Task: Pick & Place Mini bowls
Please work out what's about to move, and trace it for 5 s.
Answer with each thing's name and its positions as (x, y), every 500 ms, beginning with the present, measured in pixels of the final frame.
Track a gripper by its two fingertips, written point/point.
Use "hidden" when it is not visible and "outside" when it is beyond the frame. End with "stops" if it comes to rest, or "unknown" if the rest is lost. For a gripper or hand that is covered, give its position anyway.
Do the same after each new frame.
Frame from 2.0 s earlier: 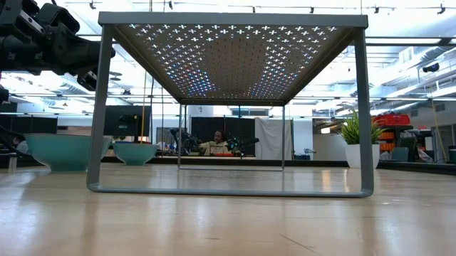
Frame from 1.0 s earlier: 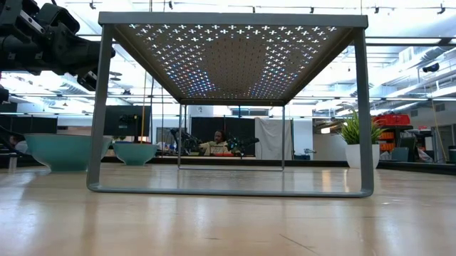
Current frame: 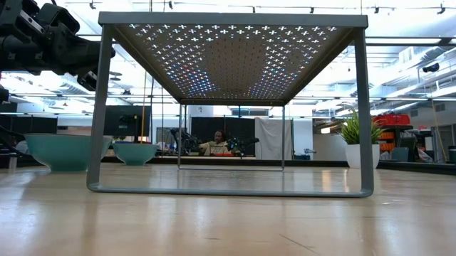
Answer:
robot's left gripper: (115, 49)/(113, 46) (115, 49)/(113, 46) (110, 23)/(110, 23) outside outside outside outside outside outside outside outside

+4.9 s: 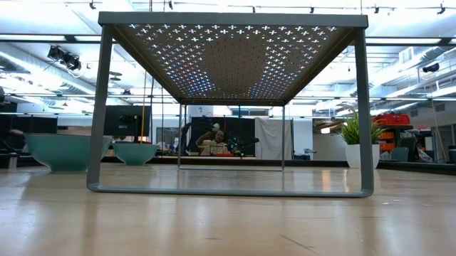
robot's left gripper: outside outside outside (137, 18)/(138, 18) (141, 37)/(141, 37) (142, 41)/(142, 41) (144, 40)/(145, 39) (147, 37)/(148, 37) (147, 38)/(147, 37) (148, 45)/(149, 44) (148, 61)/(148, 55)

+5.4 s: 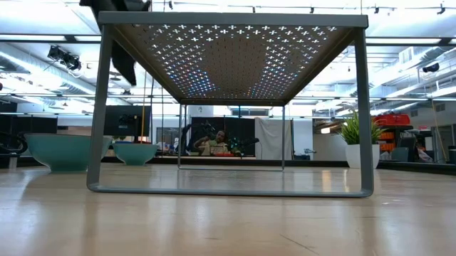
small teal bowl: (135, 154) (135, 154) (135, 154) (135, 154) (135, 154) (135, 154) (135, 150) (134, 146) (134, 140) (140, 119) (151, 92)
robot's left gripper: (141, 85)/(140, 81) (144, 109)/(143, 107) (140, 131)/(142, 129) (145, 143)/(147, 142) (142, 148)/(144, 148) (143, 148)/(143, 148) (144, 147)/(144, 147) (143, 143)/(143, 144) (143, 132)/(143, 132) (149, 115)/(149, 115) (160, 79)/(160, 79)

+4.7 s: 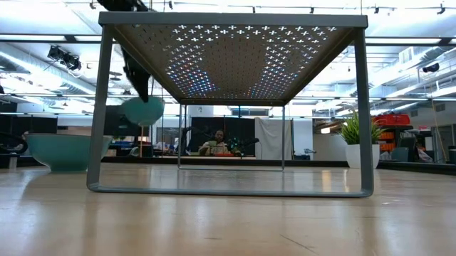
small teal bowl: (142, 111) (157, 80) hidden (180, 11) (190, 2) hidden hidden hidden hidden hidden hidden
robot's left gripper: (153, 100)/(153, 100) (165, 66)/(165, 66) (171, 28)/(171, 27) outside outside outside outside outside outside outside outside

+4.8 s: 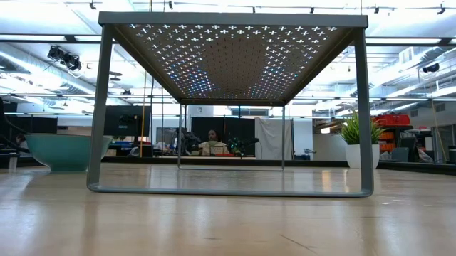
small teal bowl: hidden (232, 3) (236, 4) (237, 7) (237, 7) (237, 7) (236, 6) (231, 2) (215, 1) (191, 1) (167, 1)

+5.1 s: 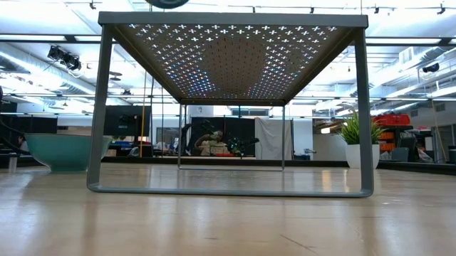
small teal bowl: (167, 2) (181, 4) (194, 6) (207, 5) (215, 14) (215, 16) (219, 18) stops
robot's left gripper: outside outside outside outside (184, 8)/(182, 8) (190, 12)/(178, 16) (192, 9)/(177, 15) (203, 8)/(176, 20) outside outside outside

